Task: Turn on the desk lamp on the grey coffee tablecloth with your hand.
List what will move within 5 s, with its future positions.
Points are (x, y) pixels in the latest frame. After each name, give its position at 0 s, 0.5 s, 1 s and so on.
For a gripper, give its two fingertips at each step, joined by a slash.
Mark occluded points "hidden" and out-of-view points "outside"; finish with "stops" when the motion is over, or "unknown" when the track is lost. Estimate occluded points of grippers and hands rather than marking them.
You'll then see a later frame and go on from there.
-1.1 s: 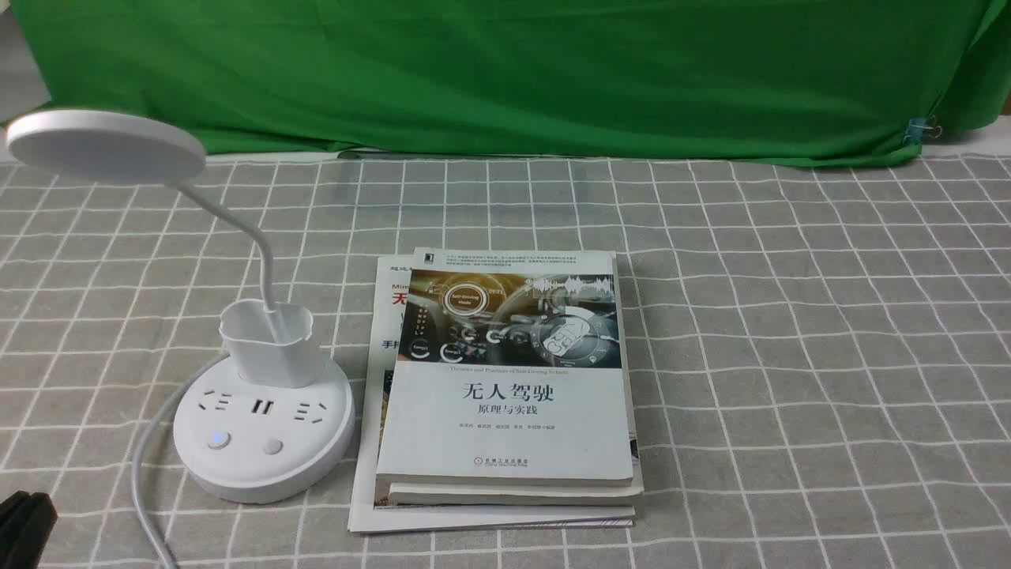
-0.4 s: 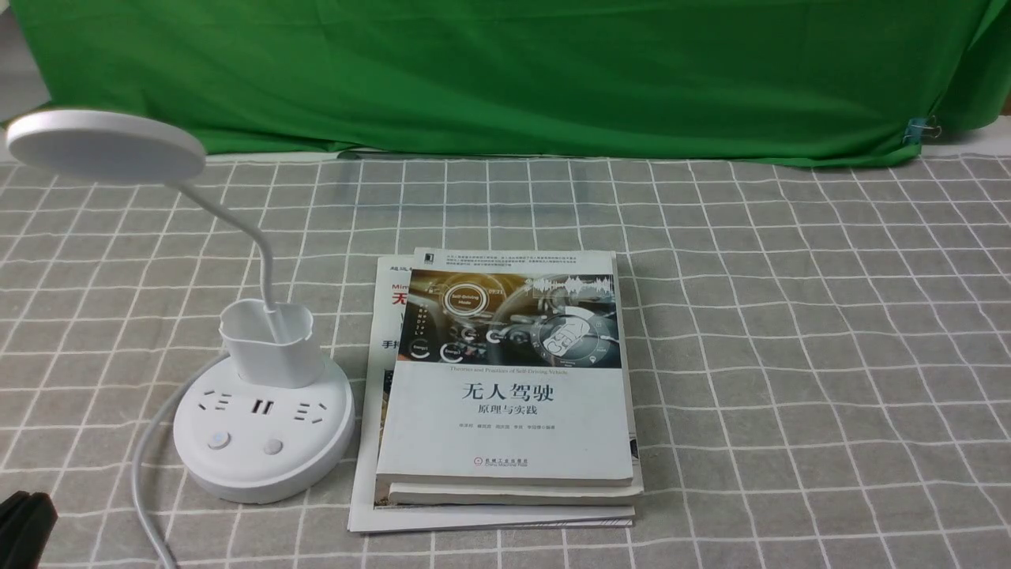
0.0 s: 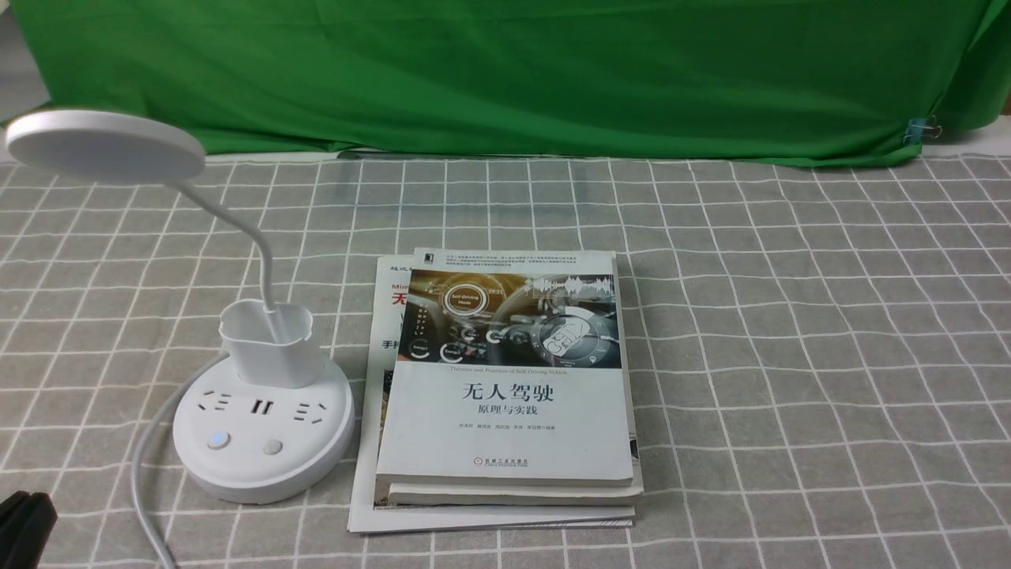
robot's left gripper: (30, 510)/(34, 510) outside outside (61, 393)/(65, 393) (201, 437)/(204, 437) (260, 420)/(263, 421) (274, 418)/(277, 418) (278, 437)/(280, 437) (279, 444)/(282, 445) (234, 427)/(237, 427) (160, 490)/(163, 490)

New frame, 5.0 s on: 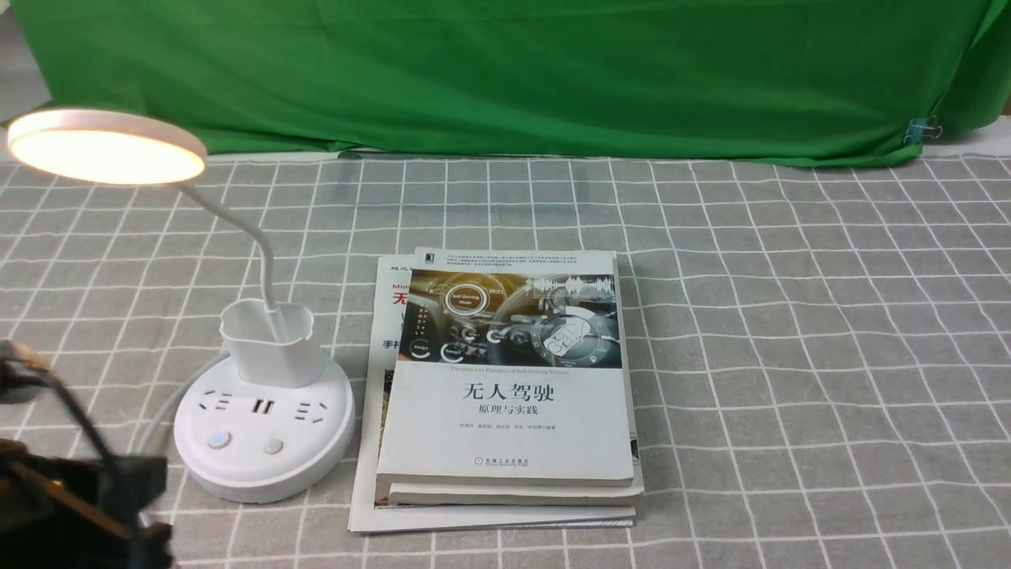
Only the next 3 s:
robot's left gripper: (155, 479)/(158, 480) (89, 433)/(93, 433) (22, 430)/(25, 431) (3, 500)/(8, 501) (0, 495)/(5, 495) stops

